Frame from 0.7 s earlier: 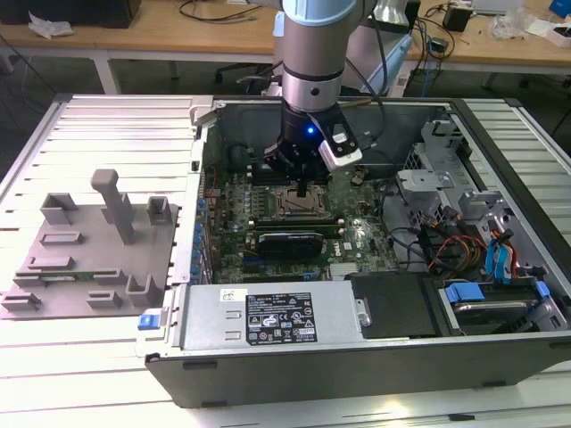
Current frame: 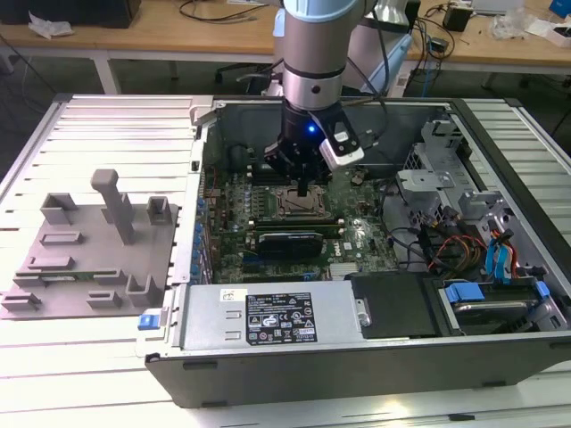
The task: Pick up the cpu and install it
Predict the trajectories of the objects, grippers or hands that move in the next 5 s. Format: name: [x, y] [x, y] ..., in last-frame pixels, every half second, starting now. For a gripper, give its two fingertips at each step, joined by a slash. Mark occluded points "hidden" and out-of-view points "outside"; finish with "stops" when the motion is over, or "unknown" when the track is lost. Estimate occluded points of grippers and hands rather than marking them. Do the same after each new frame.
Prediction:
gripper: [301, 195]/[301, 195] [302, 188]/[302, 188] [302, 187]/[302, 187] [302, 187]/[302, 187] [303, 187]/[302, 187] [304, 195]/[303, 195] [305, 206]/[305, 206] [305, 208]/[304, 208] [302, 210]/[302, 210] [297, 212]/[297, 212] [292, 214]/[292, 214]

